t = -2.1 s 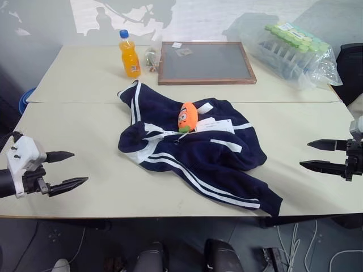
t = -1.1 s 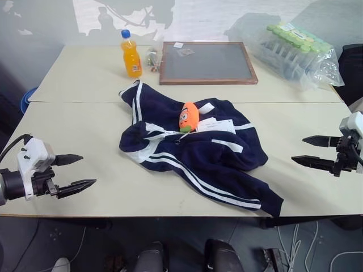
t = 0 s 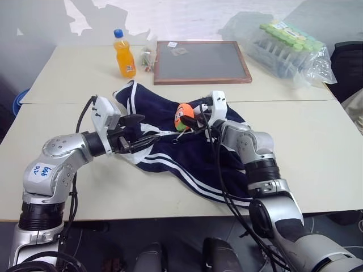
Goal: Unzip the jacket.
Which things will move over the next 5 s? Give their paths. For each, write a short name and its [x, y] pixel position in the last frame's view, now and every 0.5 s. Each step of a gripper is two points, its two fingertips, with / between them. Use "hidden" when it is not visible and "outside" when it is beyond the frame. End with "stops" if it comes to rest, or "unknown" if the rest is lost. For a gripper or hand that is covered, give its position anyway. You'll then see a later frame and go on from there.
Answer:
navy jacket with white stripes: [196, 145] [196, 145] [196, 145] [196, 145] [196, 145] [196, 145] [195, 149] [190, 160] [188, 165] stops
orange plush fruit keychain: [184, 118] [236, 98] [298, 117] [316, 139] [324, 147] stops
white paper zipper tags: [216, 126] [216, 126] [216, 126] [216, 126] [216, 126] [216, 126] [214, 133] [216, 148] [216, 158] [216, 162] [216, 162]
left gripper: [145, 117]/[161, 137] [168, 130]/[181, 150] [161, 139]/[171, 163] [150, 149]/[154, 176] [156, 149]/[157, 176] [155, 164]/[157, 171] [146, 171]/[147, 175] [134, 183]/[134, 195] [132, 191]/[129, 213] [140, 171]/[137, 202] [158, 145]/[157, 172]
right gripper: [188, 112]/[180, 118] [242, 98]/[239, 101] [291, 112]/[286, 124] [297, 126]/[290, 148] [271, 150]/[275, 177] [253, 153]/[254, 165] [264, 169]/[265, 173] [269, 184]/[270, 195] [269, 193]/[271, 213] [263, 170]/[264, 199] [225, 146]/[217, 170]

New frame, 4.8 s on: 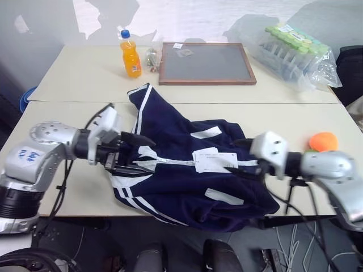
navy jacket with white stripes: [188, 168] [188, 168] [184, 163] stops
white paper zipper tags: [216, 162] [216, 162] [212, 151] [211, 149] [211, 149] [211, 142] [209, 138] [203, 136] [207, 135] [213, 135] [250, 132]
left gripper: [156, 144]/[155, 172] [161, 146]/[161, 173] [162, 144]/[162, 171] [163, 143]/[163, 172] [163, 142]/[162, 170] [161, 142]/[161, 169] [163, 141]/[163, 167] [164, 139]/[164, 166] [163, 139]/[164, 164] [162, 138]/[164, 162] [159, 138]/[162, 163]
right gripper: [233, 142]/[223, 168] [213, 151]/[208, 172] [205, 149]/[202, 160] [205, 143]/[199, 164] [202, 138]/[195, 161] [202, 138]/[199, 148] [208, 135]/[206, 140] [200, 134]/[199, 138] [209, 135]/[207, 138] [220, 137]/[218, 139] [255, 135]/[252, 138]

